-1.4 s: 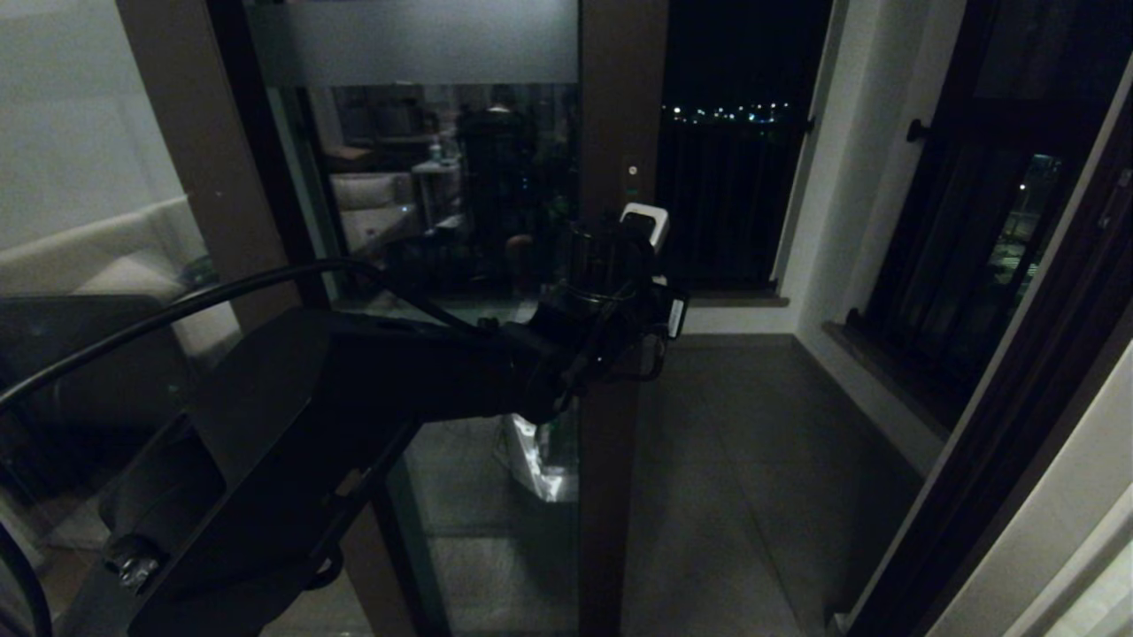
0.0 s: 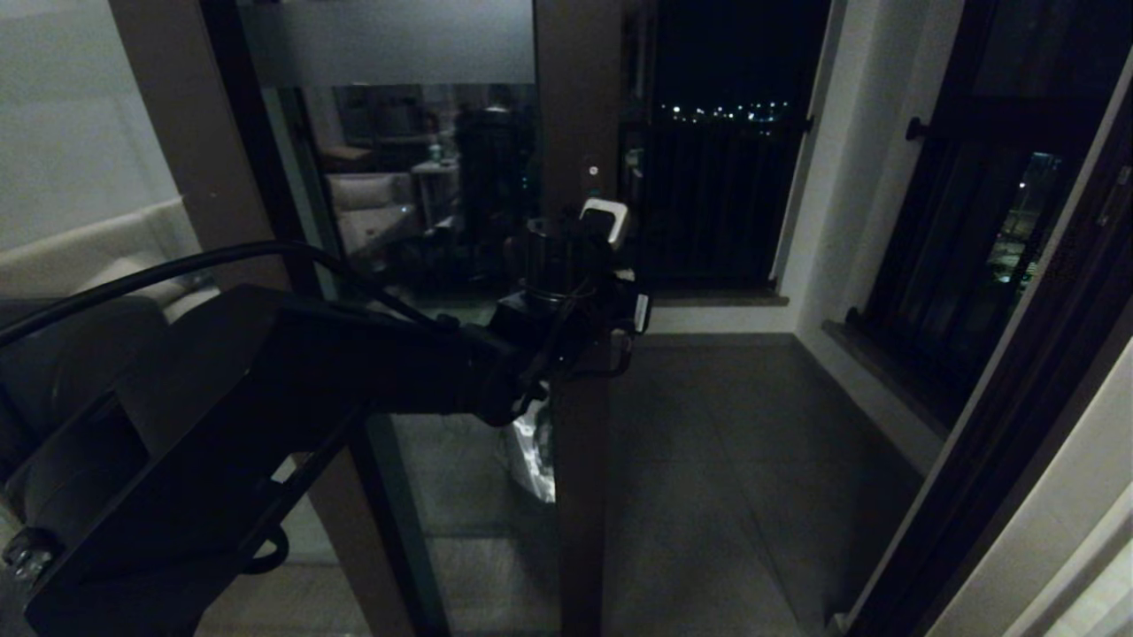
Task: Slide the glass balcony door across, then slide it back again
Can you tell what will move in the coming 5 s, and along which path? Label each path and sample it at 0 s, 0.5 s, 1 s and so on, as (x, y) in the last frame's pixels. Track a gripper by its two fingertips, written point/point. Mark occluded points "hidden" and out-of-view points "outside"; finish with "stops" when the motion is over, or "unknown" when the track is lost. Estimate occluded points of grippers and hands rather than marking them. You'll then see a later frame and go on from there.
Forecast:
sliding glass door: (451, 292) (433, 292) (415, 292) (394, 292) (365, 292) (341, 292) stops
robot's left gripper: (602, 236)/(605, 236) (575, 236)/(578, 236) (542, 228)/(544, 229) (500, 222)/(502, 222) (484, 221)/(487, 222) (519, 218)/(522, 218) (461, 193)/(464, 193) (409, 194)/(412, 195) (370, 195)/(373, 195) (364, 194)/(367, 194) (358, 194)/(361, 194)

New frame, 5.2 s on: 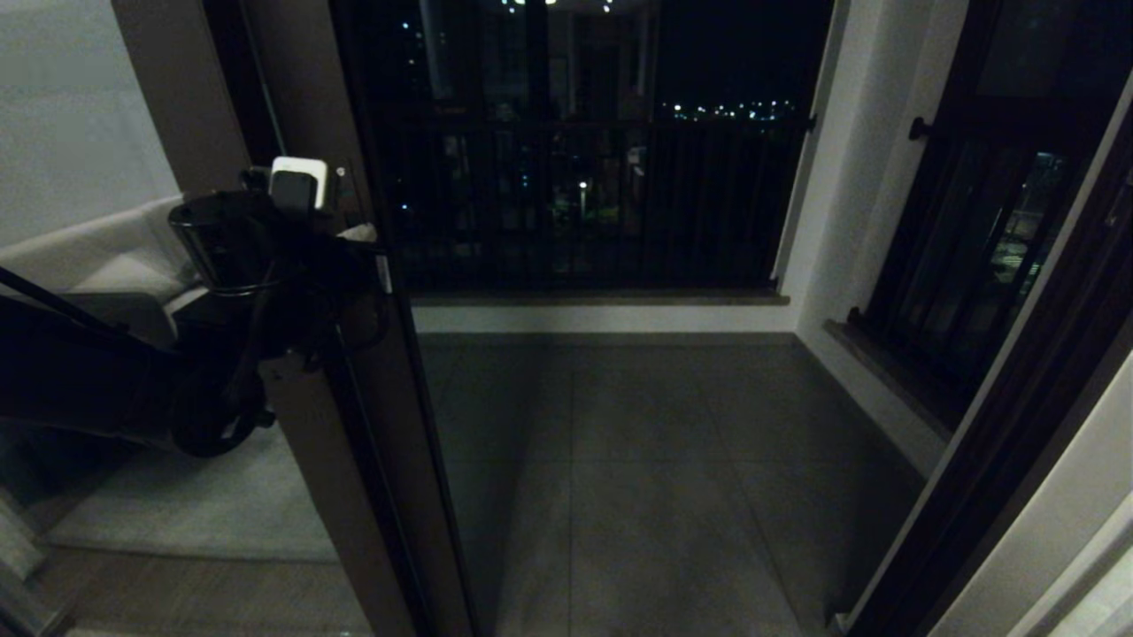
robot's left gripper: (354, 194)/(357, 194) (344, 195)/(347, 195) (364, 207)/(367, 208) (374, 205)/(377, 206) (391, 207)/(394, 207) (380, 206)/(383, 206) (367, 206)/(370, 206) (388, 192)/(391, 192) (372, 241)/(375, 241) (206, 332)/(210, 331) (44, 385)/(49, 385)

